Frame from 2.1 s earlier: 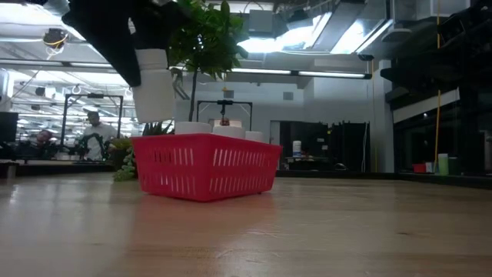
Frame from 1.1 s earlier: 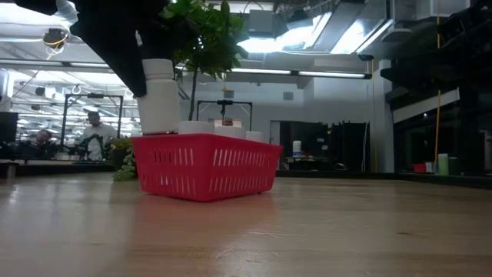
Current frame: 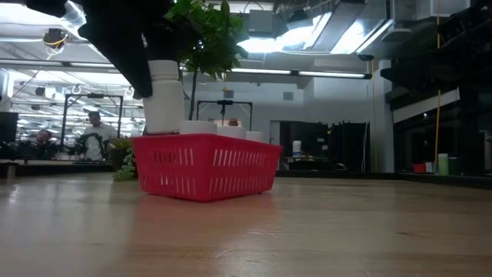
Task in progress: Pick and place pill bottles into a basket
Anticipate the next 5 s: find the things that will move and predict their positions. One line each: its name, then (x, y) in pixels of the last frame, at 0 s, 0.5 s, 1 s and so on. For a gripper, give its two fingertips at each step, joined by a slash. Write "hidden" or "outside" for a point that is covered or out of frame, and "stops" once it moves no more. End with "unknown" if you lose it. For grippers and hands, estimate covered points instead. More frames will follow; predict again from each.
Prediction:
white pill bottle: (164, 97) (161, 104) (158, 127) (156, 158) (152, 158) stops
red plastic basket: (206, 166) (206, 166) (199, 166) (189, 165) stops
white pill bottle: (197, 158) (196, 158) (189, 158) (178, 158) (171, 158) (167, 158) stops
white pill bottle: (228, 160) (228, 160) (221, 158) (210, 155) (205, 155) (202, 159) stops
white pill bottle: (248, 162) (248, 162) (243, 158) (234, 153) (234, 153) (234, 161) stops
robot's left gripper: (172, 95)/(150, 95) (173, 96)/(151, 96) (160, 131)/(138, 134) (164, 133)/(131, 138) (161, 133)/(127, 139) (168, 105)/(137, 109) outside outside (146, 7)/outside (157, 76)/(145, 69) (151, 109)/(141, 97)

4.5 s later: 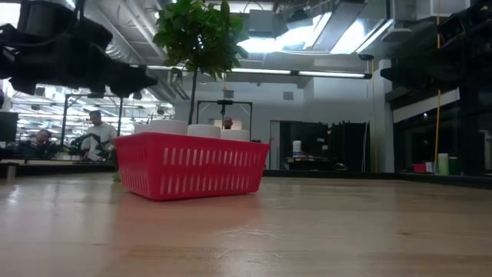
robot's left gripper: (157, 76)/(145, 69) (151, 109)/(141, 97) (130, 42)/(109, 24) (118, 9)/outside (132, 67)/(115, 56) (136, 75)/(123, 66) stops

